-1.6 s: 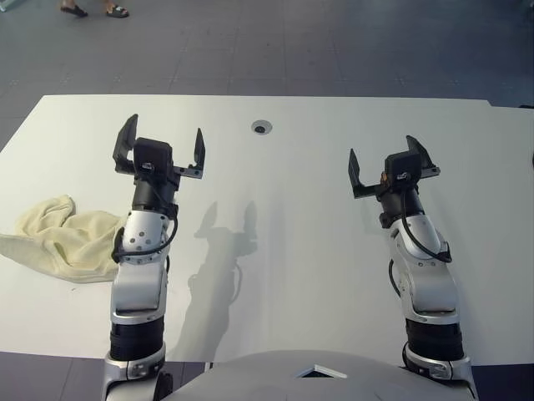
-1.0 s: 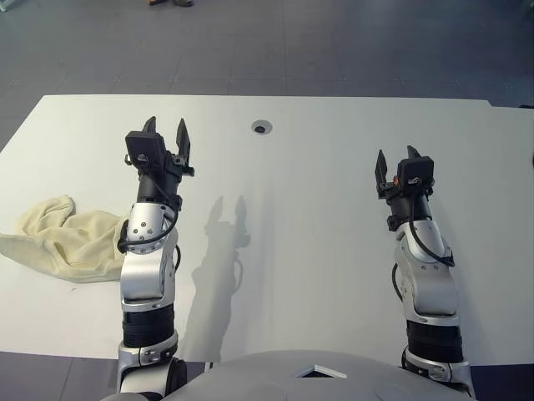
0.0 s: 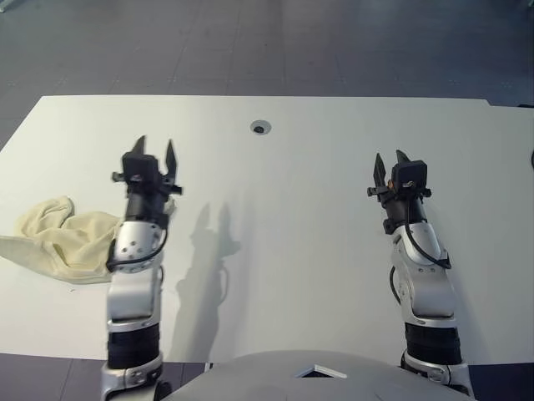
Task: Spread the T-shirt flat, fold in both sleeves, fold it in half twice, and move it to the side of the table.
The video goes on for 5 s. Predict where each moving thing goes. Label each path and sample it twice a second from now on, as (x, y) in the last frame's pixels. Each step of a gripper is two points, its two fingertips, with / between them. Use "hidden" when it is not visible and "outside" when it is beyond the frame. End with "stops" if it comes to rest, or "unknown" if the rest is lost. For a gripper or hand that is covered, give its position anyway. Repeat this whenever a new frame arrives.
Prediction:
pale yellow T-shirt: (85, 240) (120, 231) (155, 222) (193, 215) (242, 210) (262, 208) stops
left gripper: (144, 135)/(171, 139) (149, 156)/(179, 169) (154, 176)/(188, 200) (170, 191)/(205, 223) (226, 186)/(258, 217) (245, 187)/(270, 217) (240, 191)/(255, 221) (235, 196)/(240, 226) (235, 199)/(238, 229) (237, 202)/(238, 227) (237, 207)/(238, 220)
right gripper: (378, 152)/(396, 150) (372, 157)/(403, 152) (365, 161)/(409, 154) (363, 160)/(418, 151) (378, 134)/(436, 124) (366, 148)/(414, 136) (336, 187)/(363, 174) (306, 225)/(313, 211) (301, 233)/(303, 223) stops

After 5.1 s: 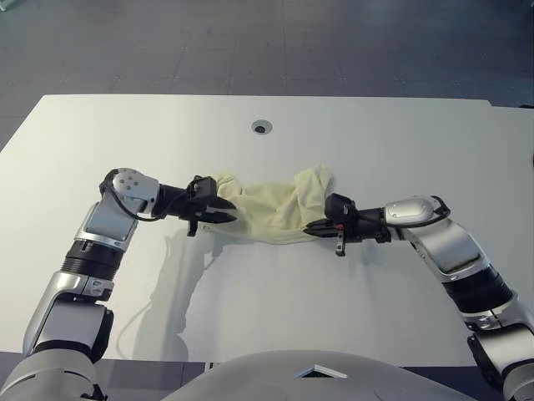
pale yellow T-shirt: (262, 208) (263, 209) (263, 206) (260, 193) (261, 149) (262, 106) (268, 78) (274, 67) (271, 122) (281, 233) (286, 278)
left gripper: (237, 208)/(238, 218) (236, 207)/(238, 216) (234, 197)/(237, 204) (230, 163)/(233, 169) (215, 95)/(217, 100) (200, 26)/(202, 31) outside outside (215, 63)/(214, 72) (218, 252)/(216, 261) (221, 293)/(220, 308)
right gripper: (303, 231)/(306, 226) (303, 236)/(306, 231) (306, 225)/(309, 220) (314, 180)/(317, 175) (328, 100)/(331, 96) (342, 19)/(344, 16) outside outside (353, 98)/(355, 92) (359, 277)/(360, 270) (355, 316)/(358, 304)

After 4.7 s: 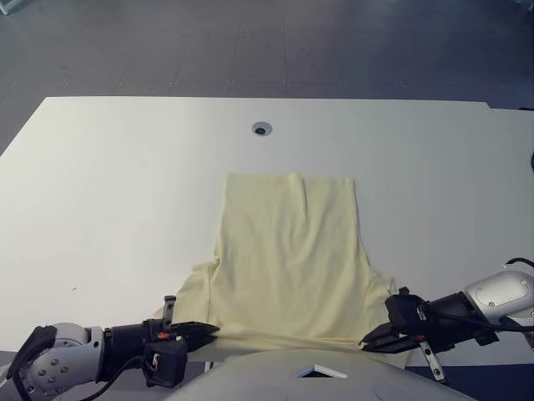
pale yellow T-shirt: (285, 277) (287, 278) (288, 279) (287, 273) (281, 244) (276, 237) stops
left gripper: (219, 328)/(217, 337) (223, 270)/(223, 289) (226, 212)/(229, 241) (227, 156)/(232, 195) (219, 130)/(226, 172) (197, 91)/(221, 137) (152, 185)/(195, 211) (115, 259)/(169, 265) (134, 257)/(178, 258) (158, 260)/(177, 259) (165, 250)/(178, 250)
right gripper: (361, 348)/(361, 341) (350, 294)/(355, 280) (339, 239)/(349, 219) (327, 189)/(343, 161) (326, 165)/(347, 131) (326, 134)/(362, 104) (357, 190)/(399, 176) (379, 240)/(410, 238) (367, 250)/(407, 251) (366, 243)/(406, 243) (366, 241)/(406, 240)

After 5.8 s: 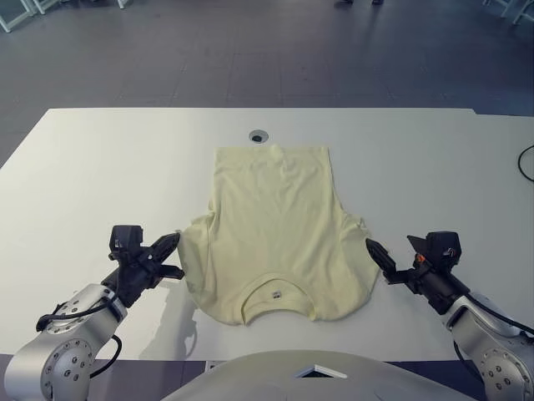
pale yellow T-shirt: (275, 239) (281, 237) (285, 236) stops
left gripper: (178, 233)/(180, 235) (224, 240)/(226, 243) (230, 226)/(241, 232) (199, 201)/(228, 215) (190, 198)/(227, 214) (187, 199)/(226, 216) (183, 204)/(221, 227) (178, 210)/(213, 243) (186, 234)/(208, 277) (208, 262)/(213, 311) (226, 262)/(226, 308)
right gripper: (366, 238)/(406, 236) (363, 236)/(403, 233) (365, 236)/(404, 236) (370, 246)/(399, 249) (369, 247)/(385, 248) (365, 237)/(371, 236) (365, 231)/(374, 223) (368, 228)/(389, 208) (373, 253)/(392, 219) (372, 296)/(373, 248) (364, 298)/(356, 253)

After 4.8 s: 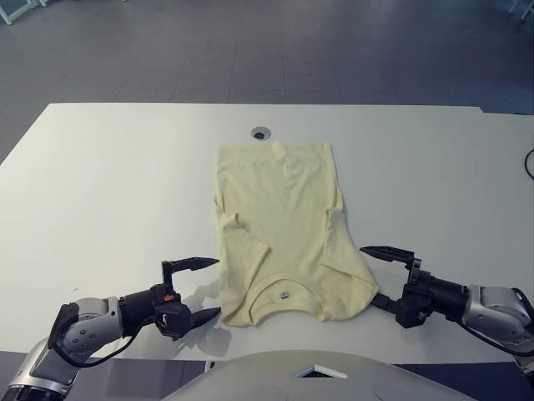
pale yellow T-shirt: (286, 234) (286, 234) (286, 234) (285, 236) (283, 246) (284, 267) (284, 273) (283, 259) (283, 251) stops
left gripper: (219, 261)/(222, 309) (235, 263)/(232, 307) (236, 281)/(233, 302) (231, 290)/(227, 297) (218, 289)/(213, 295) (211, 310)/(208, 317) (205, 299)/(202, 306) (202, 246)/(200, 253) (212, 211)/(211, 220) (224, 197)/(226, 205) (225, 185)/(231, 199)
right gripper: (365, 299)/(359, 249) (363, 297)/(353, 258) (361, 291)/(353, 272) (357, 295)/(350, 287) (355, 310)/(348, 302) (373, 323)/(371, 311) (375, 306)/(383, 289) (360, 249)/(370, 236) (347, 222)/(355, 211) (339, 213)/(346, 203) (336, 200)/(339, 192)

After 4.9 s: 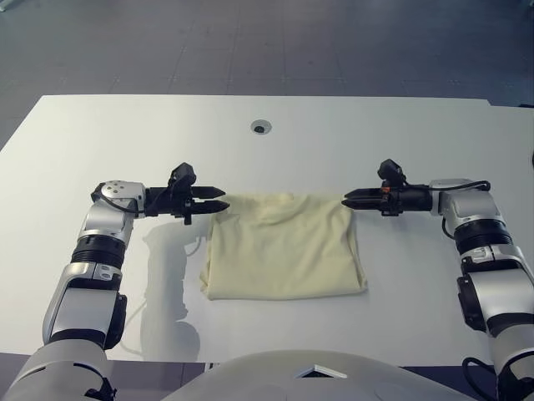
pale yellow T-shirt: (283, 247) (283, 247) (283, 247) (283, 246) (284, 245) (280, 242) (272, 235) (267, 228) stops
left gripper: (226, 193)/(230, 205) (219, 155)/(235, 179) (235, 213)/(239, 222) (232, 211)/(237, 232) (229, 219)/(232, 254) (222, 212)/(217, 256) (231, 170)/(216, 206) (235, 133)/(218, 169) (208, 106)/(203, 149) (214, 119)/(213, 161) (221, 132)/(223, 173)
right gripper: (341, 202)/(344, 195) (317, 190)/(322, 178) (335, 234)/(337, 231) (332, 208)/(336, 202) (334, 203)/(339, 186) (340, 233)/(340, 198) (321, 261)/(316, 216) (296, 241)/(304, 194) (308, 212)/(323, 165) (321, 236)/(331, 188) (335, 259)/(340, 211)

